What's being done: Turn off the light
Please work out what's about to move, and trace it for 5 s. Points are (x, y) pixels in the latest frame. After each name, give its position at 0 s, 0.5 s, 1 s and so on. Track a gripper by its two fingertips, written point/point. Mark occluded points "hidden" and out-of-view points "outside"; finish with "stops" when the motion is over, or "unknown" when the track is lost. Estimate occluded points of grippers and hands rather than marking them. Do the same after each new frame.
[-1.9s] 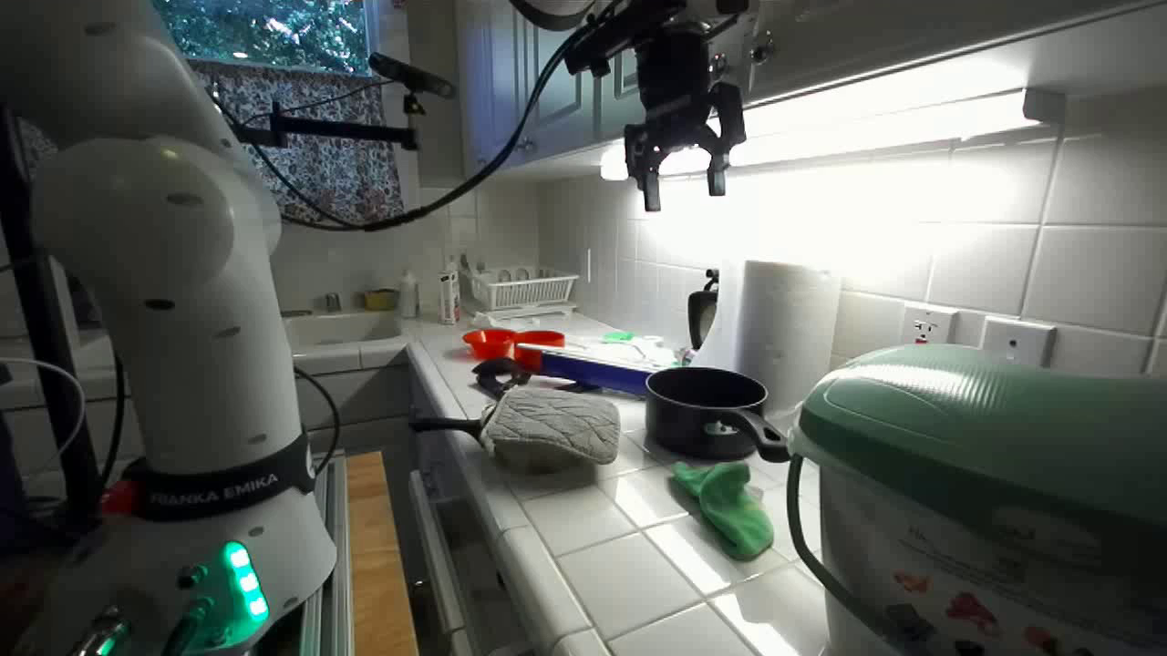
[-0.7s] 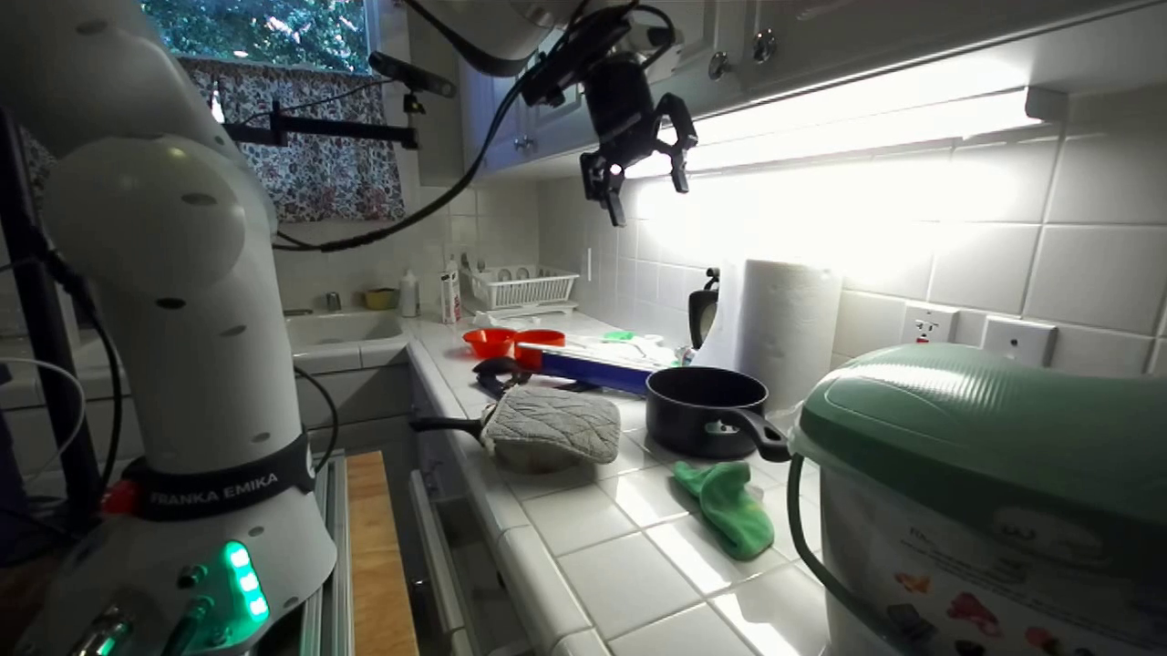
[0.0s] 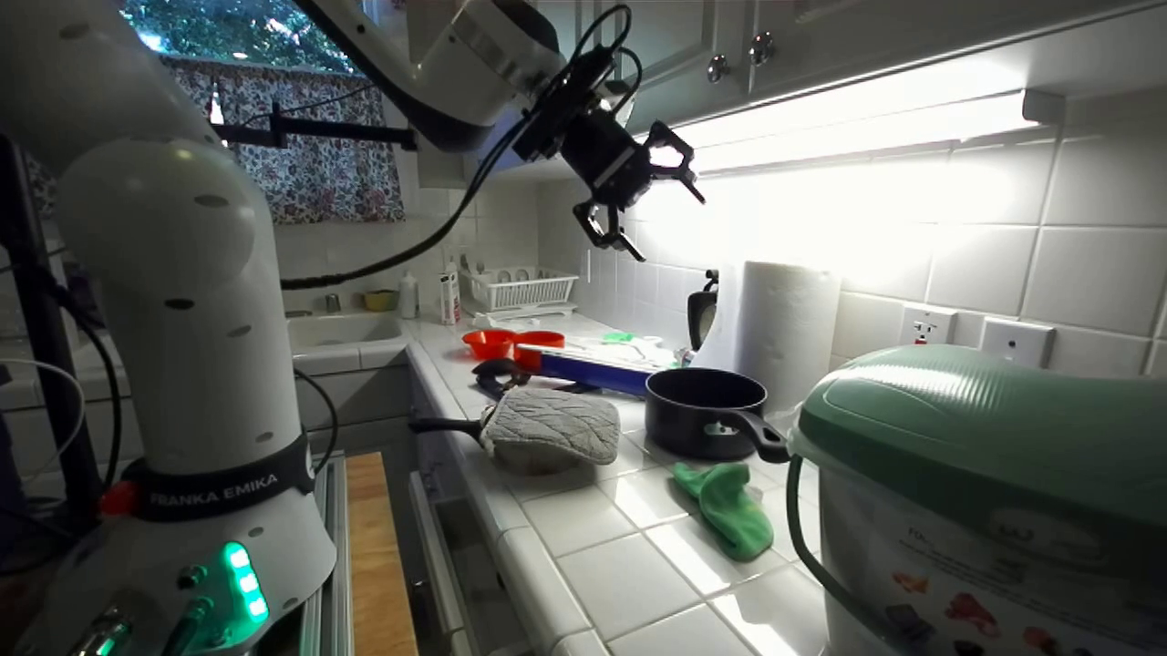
gripper: (705, 201)/(649, 256) (750, 202)/(706, 269) (758, 189)/(719, 259) (768, 207)/(727, 279) (802, 229)/(768, 306) (846, 266)/(815, 343) (852, 261)/(829, 330) (866, 260)/(848, 327) (872, 264)/(854, 331) (870, 257)/(851, 323) (895, 267)/(870, 333)

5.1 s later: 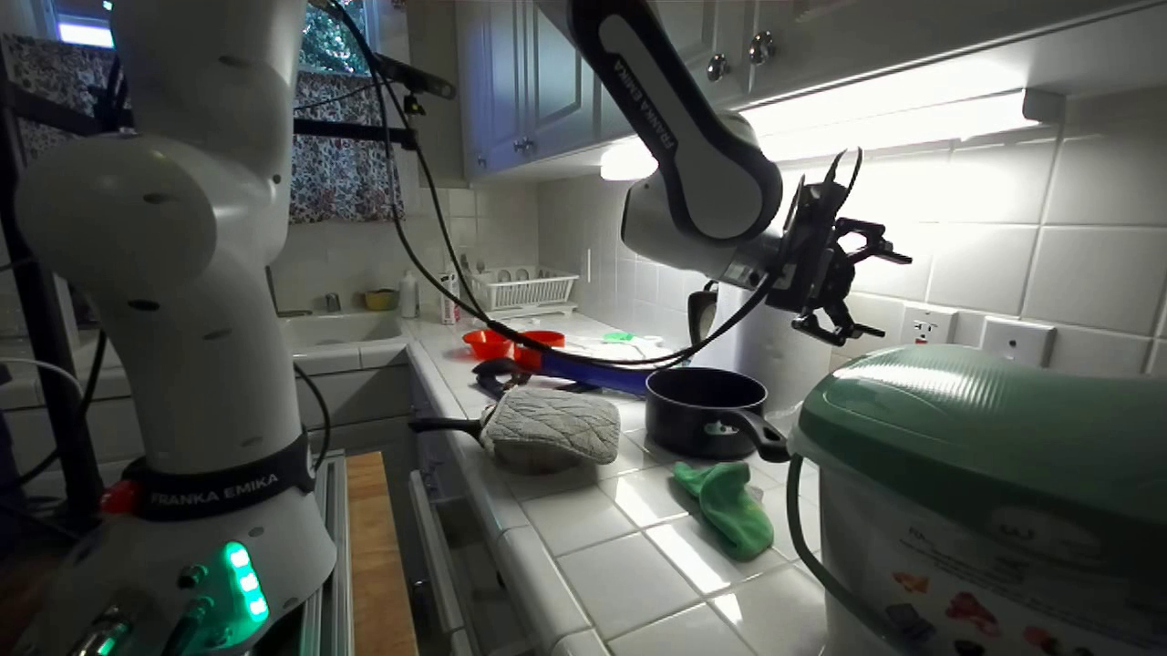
gripper: (905, 265)/(880, 332) (942, 278)/(917, 345) (973, 295)/(947, 361) (1007, 318)/(980, 385) (1012, 336)/(985, 401) (1015, 349)/(987, 413) (1020, 348)/(994, 406) (1017, 366)/(1006, 390) (998, 374)/(985, 398) (974, 341)/(949, 395) (968, 306)/(942, 372)

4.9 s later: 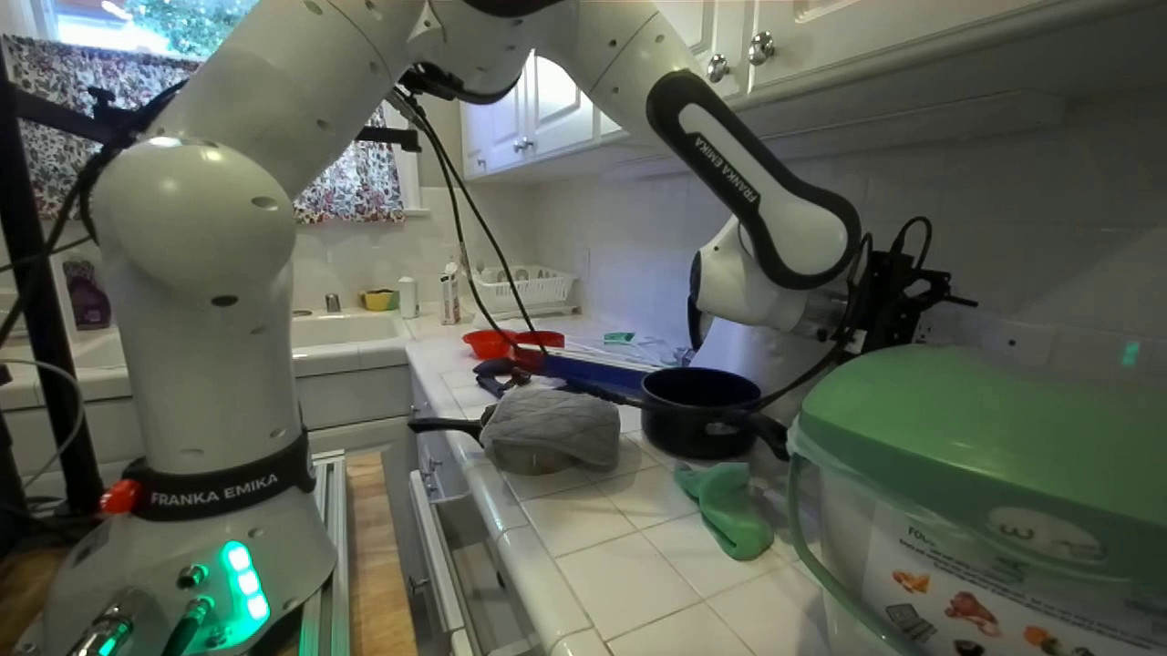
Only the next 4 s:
gripper: (971, 307)/(946, 372) (936, 297)/(908, 364) (886, 294)/(856, 365) (873, 244)/(831, 320) (840, 277)/(773, 334) (773, 342)/(699, 367) (720, 240)/(657, 255) (716, 224)/(654, 241) (716, 224)/(654, 241)

